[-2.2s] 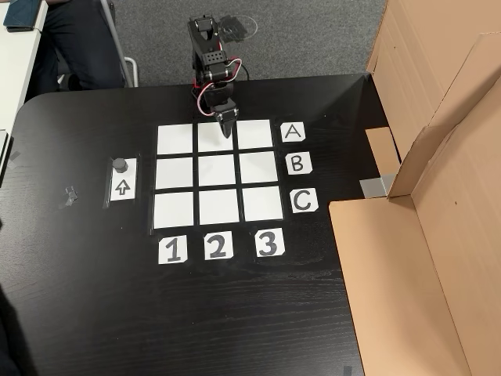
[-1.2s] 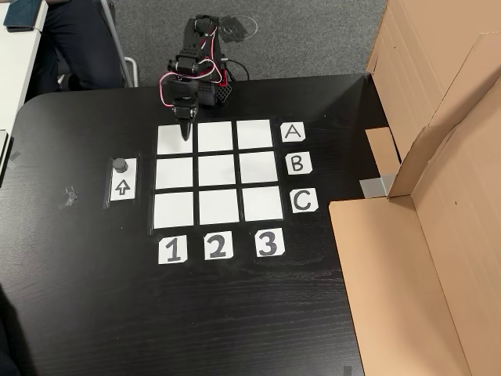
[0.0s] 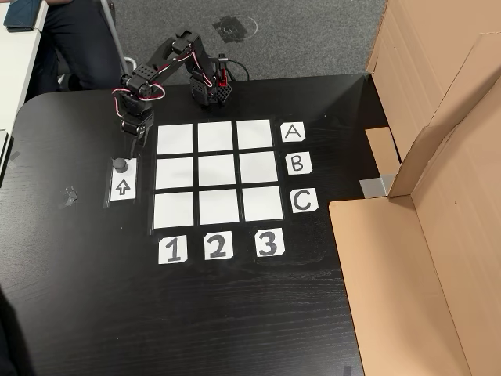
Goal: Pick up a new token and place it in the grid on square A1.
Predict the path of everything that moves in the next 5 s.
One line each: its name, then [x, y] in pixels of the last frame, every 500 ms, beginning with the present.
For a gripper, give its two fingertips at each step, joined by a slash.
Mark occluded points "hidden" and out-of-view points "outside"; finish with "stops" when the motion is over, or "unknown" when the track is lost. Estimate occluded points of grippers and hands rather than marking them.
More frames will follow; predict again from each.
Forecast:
black robot gripper: [131, 159]/[142, 149] [122, 161]/[136, 153] [113, 163]/[129, 157] [111, 165]/[128, 159] [111, 167]/[128, 159] [111, 168]/[128, 160] [113, 171]/[128, 161] stops

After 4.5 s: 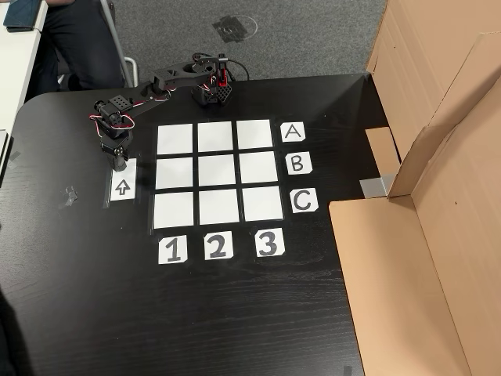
dark gray round token: [119, 164] [119, 164] [119, 164] [119, 164] [121, 163] [121, 162] [131, 160] [158, 149] [178, 125] [169, 126] [170, 129]
black robot gripper: [115, 171]/[126, 162] [115, 171]/[126, 162] [112, 171]/[125, 161] [110, 171]/[125, 161] [113, 168]/[125, 161] [114, 167]/[126, 160] [124, 165]/[135, 158] [154, 156]/[161, 147] [174, 133]/[179, 125] [166, 133]/[172, 125] [167, 136]/[172, 128]

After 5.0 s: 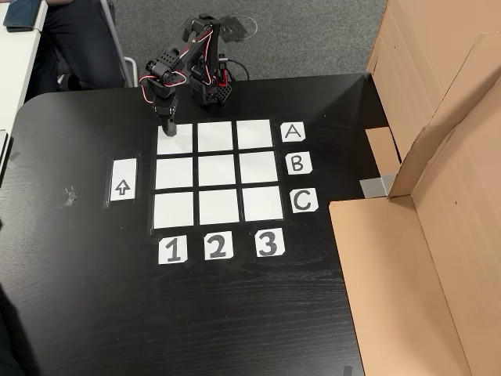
black robot gripper: [167, 136]/[172, 128] [167, 138]/[172, 130] [167, 141]/[172, 133] [167, 141]/[172, 133] [168, 143]/[172, 132] [168, 143]/[172, 132] [168, 143]/[171, 130] [169, 133]/[173, 125] [166, 120]/[168, 116] [162, 109]/[157, 103] [158, 100]/[147, 92]

